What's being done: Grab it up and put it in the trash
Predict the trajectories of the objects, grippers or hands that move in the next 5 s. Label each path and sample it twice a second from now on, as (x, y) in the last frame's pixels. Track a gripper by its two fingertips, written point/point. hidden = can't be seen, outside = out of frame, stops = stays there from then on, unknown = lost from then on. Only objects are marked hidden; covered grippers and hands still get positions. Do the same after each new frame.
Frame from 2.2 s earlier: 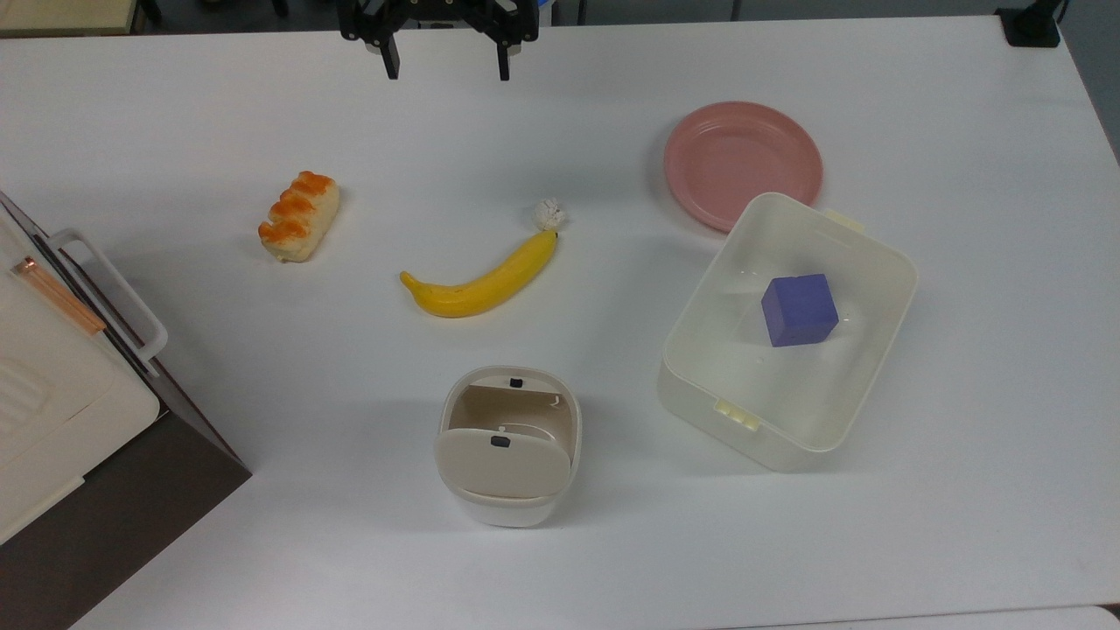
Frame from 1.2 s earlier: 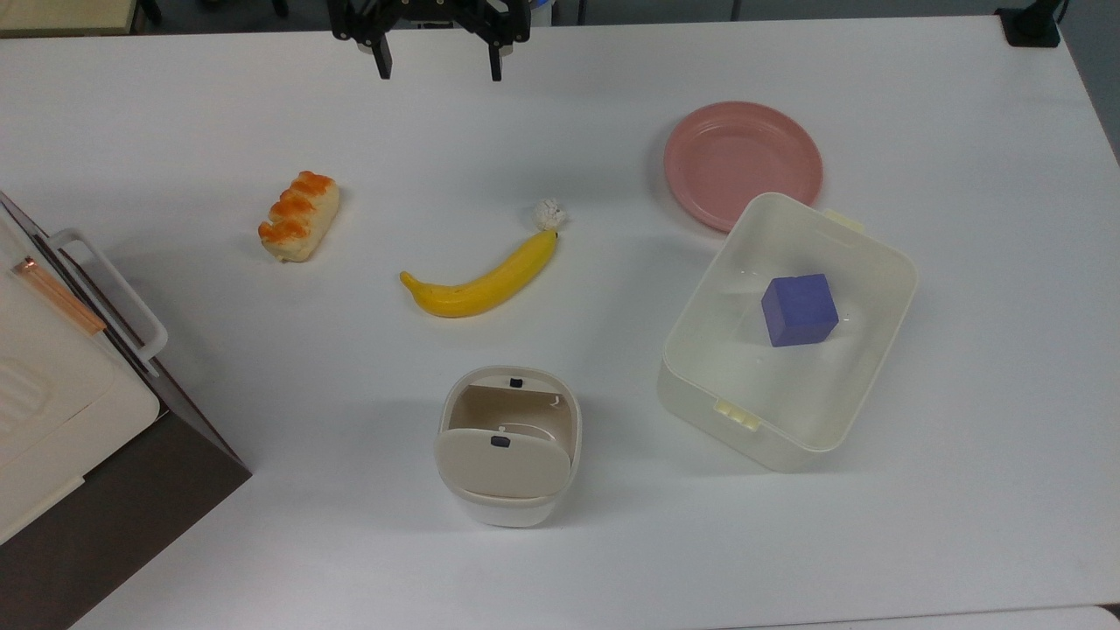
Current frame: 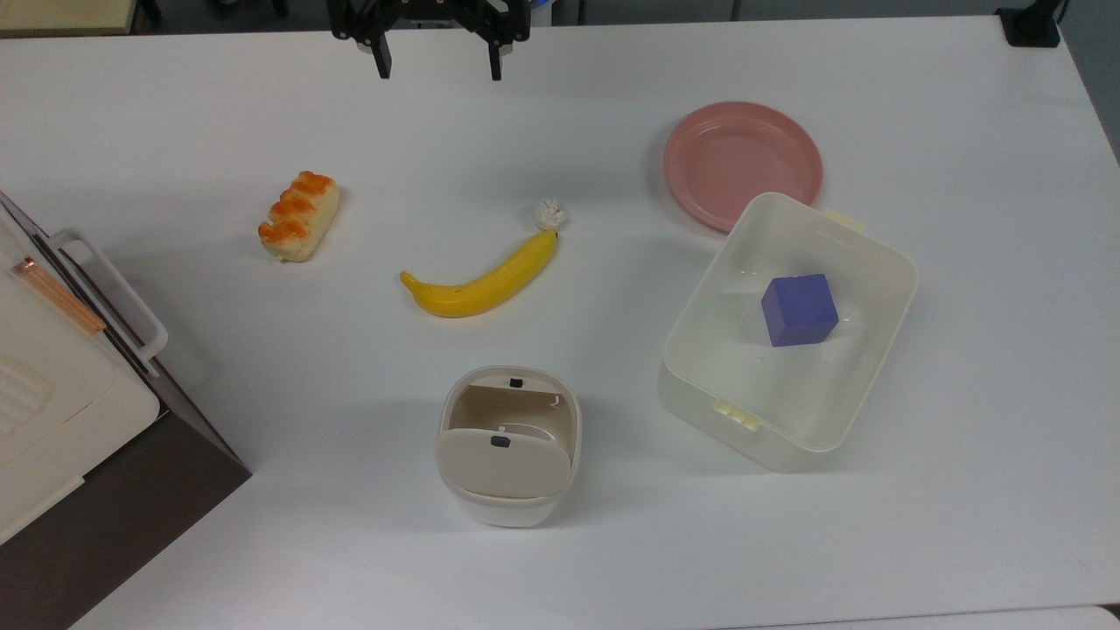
gripper: (390, 72)/(491, 74) (388, 76)/(490, 78) (390, 92)/(489, 94) (435, 153)/(525, 152) (446, 162)/(529, 160) (448, 160)/(526, 159) (456, 183)/(529, 182) (493, 194)/(563, 188) (502, 204)/(572, 196) (506, 210)/(572, 203) (518, 213)/(579, 206)

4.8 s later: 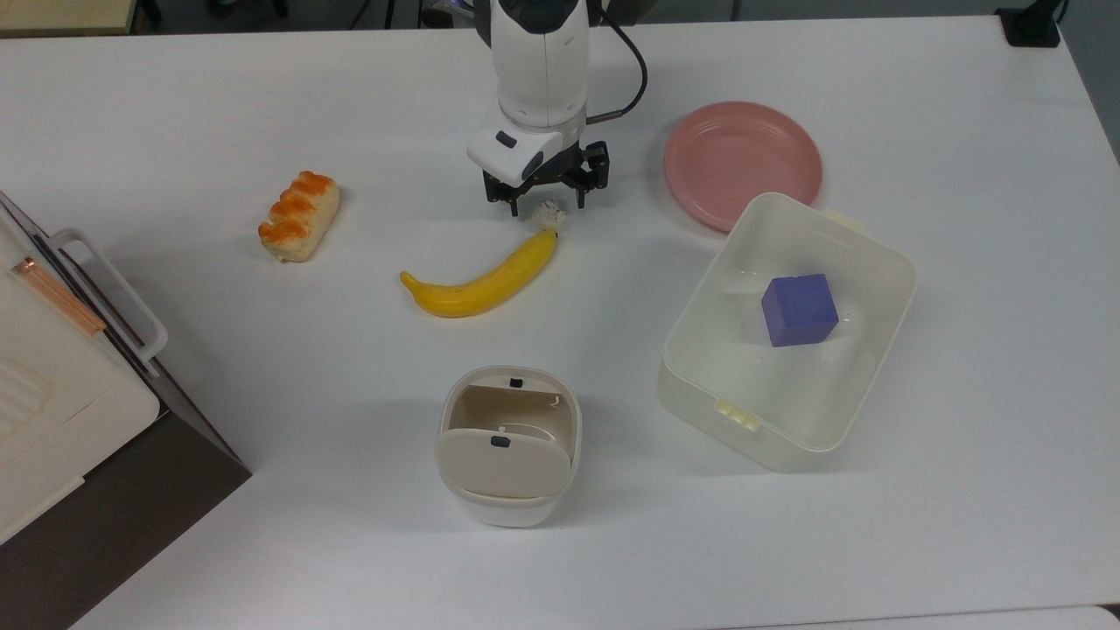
crumpled white paper ball: (549, 215) (549, 215) (548, 215) (548, 215) (549, 218) (543, 226) (522, 286) (492, 328) (485, 358) (485, 393) (511, 435)
gripper: (517, 211)/(578, 204) (519, 220)/(579, 213) (529, 228)/(568, 223) (539, 228)/(558, 226) (540, 232)/(561, 230) (536, 236)/(560, 234) (509, 295)/(535, 294) (477, 344)/(505, 343) (471, 375)/(498, 375) (472, 412)/(500, 411) (457, 422)/(531, 418)

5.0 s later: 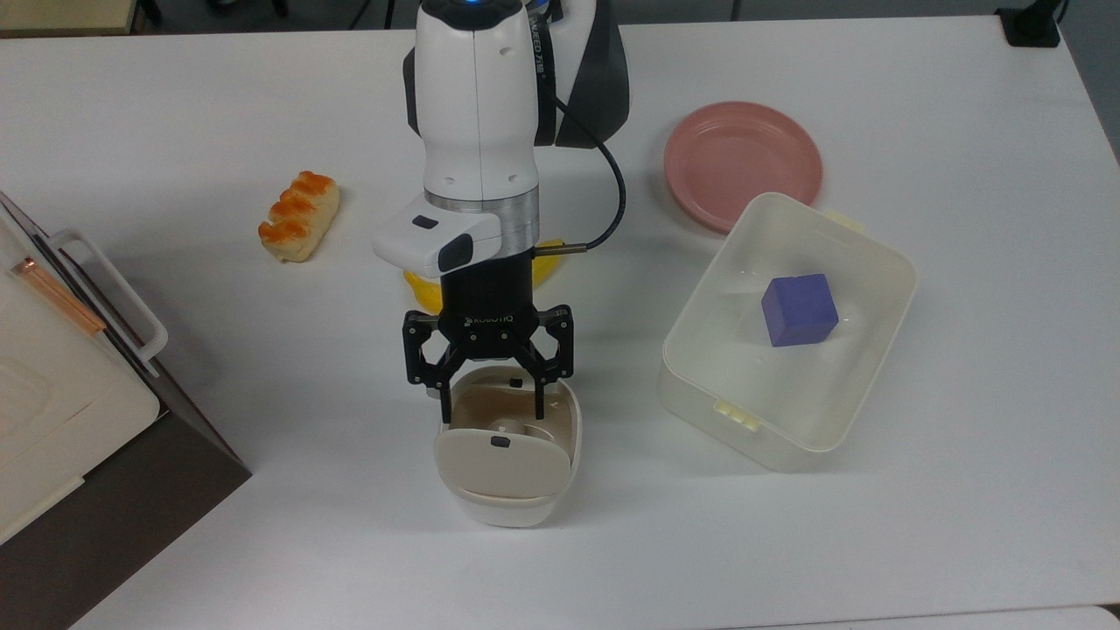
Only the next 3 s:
crumpled white paper ball: (513, 437) (546, 434) stops
gripper: (454, 420)/(534, 417) (440, 386)/(540, 383) (442, 330)/(536, 328) (463, 331)/(504, 331) (392, 169)/(491, 176) (358, 72)/(461, 85) (364, 54)/(465, 65)

